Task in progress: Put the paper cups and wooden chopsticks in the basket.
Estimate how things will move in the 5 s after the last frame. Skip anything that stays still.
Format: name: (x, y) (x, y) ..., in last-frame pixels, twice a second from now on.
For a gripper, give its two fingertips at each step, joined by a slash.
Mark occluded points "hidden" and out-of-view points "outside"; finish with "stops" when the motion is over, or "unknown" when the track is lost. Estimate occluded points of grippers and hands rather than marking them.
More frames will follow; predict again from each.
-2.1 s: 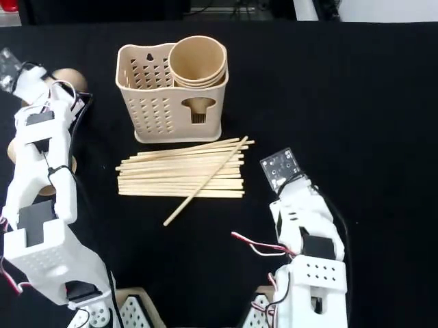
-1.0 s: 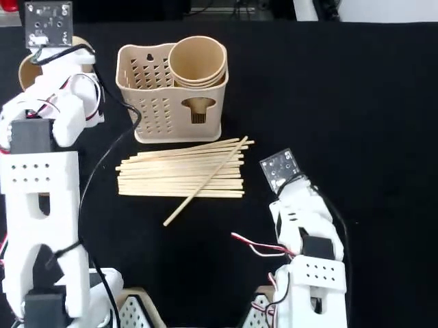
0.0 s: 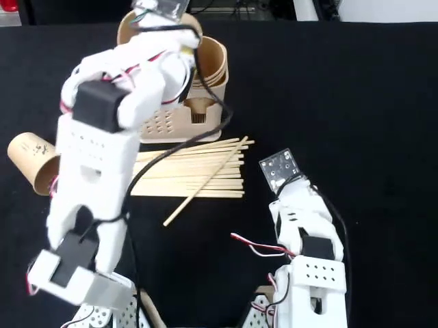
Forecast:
brown paper cup: (159, 38) (171, 45) (164, 38) (172, 46) (179, 46) (188, 43) (194, 51) (196, 67) stops
left gripper: (160, 46)/(182, 49) (175, 53)/(196, 61) (168, 46)/(190, 55) (172, 55)/(186, 70) (173, 54)/(187, 86) (172, 38)/(200, 59) (115, 33)/(156, 37) (21, 42)/(70, 40) (33, 93)/(77, 81) (45, 143)/(83, 122) (53, 183)/(89, 155)

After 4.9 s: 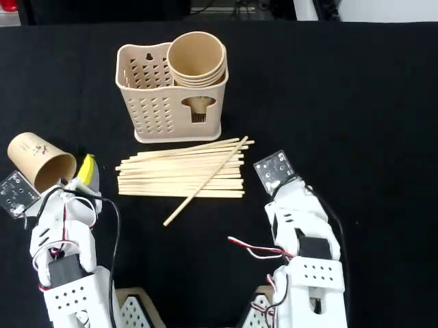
brown paper cup: (41, 163) (41, 163) (41, 163) (39, 162) (31, 165) (20, 170) (22, 164) (39, 123) (79, 77) (154, 54) (161, 46)
left gripper: (55, 183)/(89, 155) (48, 181)/(88, 156) (38, 177)/(80, 150) (28, 170)/(66, 131) (21, 167)/(51, 132) (16, 168)/(35, 149) (25, 167)/(42, 159) (43, 145)/(64, 141) (73, 113)/(94, 111) (144, 71)/(157, 81) (153, 59)/(167, 73)

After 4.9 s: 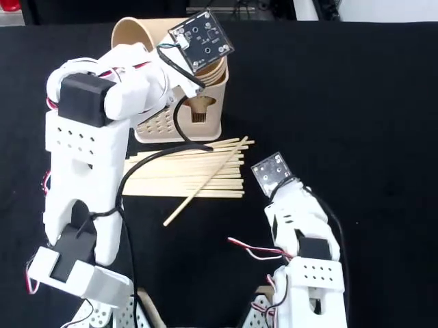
brown paper cup: (159, 44) (169, 49) (179, 48) (195, 61) stops
left gripper: (151, 59)/(164, 72) (160, 60)/(175, 79) (158, 53)/(182, 84) (139, 48)/(177, 62) (88, 81)/(126, 89) (56, 165)/(82, 164) (78, 204)/(97, 205) (80, 215)/(100, 218) stops
right gripper: (281, 210)/(289, 206) (281, 210)/(289, 206) (281, 210)/(289, 206) (281, 210)/(289, 206) (281, 210)/(289, 206) (281, 210)/(289, 206) (281, 210)/(289, 206) (281, 210)/(289, 206) (281, 208)/(289, 204) (276, 183)/(285, 182) (263, 146)/(279, 145)

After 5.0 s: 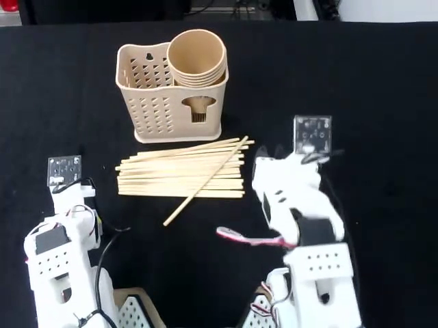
wooden chopstick: (206, 181) (206, 181) (206, 181) (206, 181) (206, 181) (205, 181) (226, 159) (247, 138) (267, 116) (279, 98) (267, 126)
wooden chopstick: (189, 152) (189, 152) (189, 152) (189, 152) (188, 153) (186, 155) (210, 142) (233, 129) (256, 114) (277, 89) (230, 80)
right gripper: (263, 146)/(279, 145) (253, 139)/(269, 143) (244, 134)/(259, 143) (239, 137)/(253, 148) (239, 140)/(250, 149) (241, 145)/(246, 149) (257, 126)/(262, 130) (273, 107)/(278, 111) (290, 86)/(295, 90) (305, 57)/(314, 60) (258, 39)/(270, 42)

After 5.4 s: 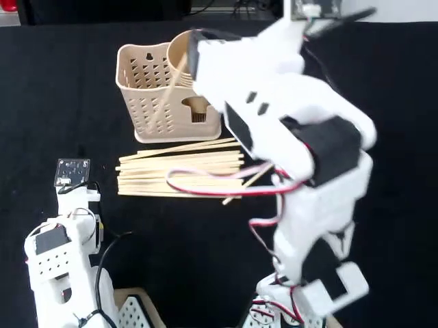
wooden chopstick: (266, 169) (266, 169) (266, 169) (266, 169) (266, 169) (266, 169) (266, 170) (269, 172) (280, 135) (243, 79) (187, 46)
wooden chopstick: (169, 90) (161, 69) (160, 88) (162, 101) stops
right gripper: (193, 31)/(203, 31) (172, 17)/(180, 16) (149, 10)/(172, 14) (229, 35)/(255, 41) (309, 106)/(328, 115) (300, 133)/(315, 143) (299, 134)/(312, 143) (303, 136)/(310, 142) (316, 95)/(321, 99) (265, 19)/(277, 22) (201, 0)/(210, 0)

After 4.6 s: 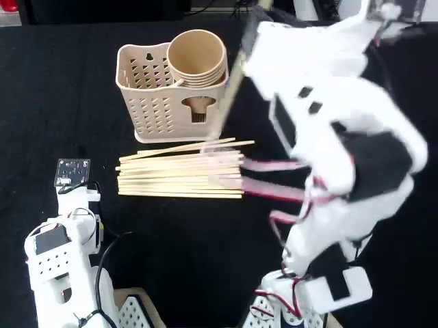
wooden chopstick: (237, 72) (182, 44) (158, 39) (161, 60) (145, 69) (139, 72) stops
left gripper: (82, 220)/(101, 225) (82, 220)/(101, 225) (82, 220)/(101, 225) (82, 220)/(101, 225) (82, 220)/(101, 225) (82, 220)/(100, 224) (81, 219)/(100, 223) (83, 202)/(114, 202) (130, 179)/(164, 191) (130, 164)/(146, 195) (125, 166)/(134, 193)
right gripper: (257, 8)/(270, 11) (194, 0)/(204, 0) (156, 2)/(165, 2) (157, 13)/(171, 13) (182, 17)/(205, 18) (219, 66)/(244, 65) (265, 143)/(285, 139) (297, 194)/(313, 190) (309, 201)/(326, 201) stops

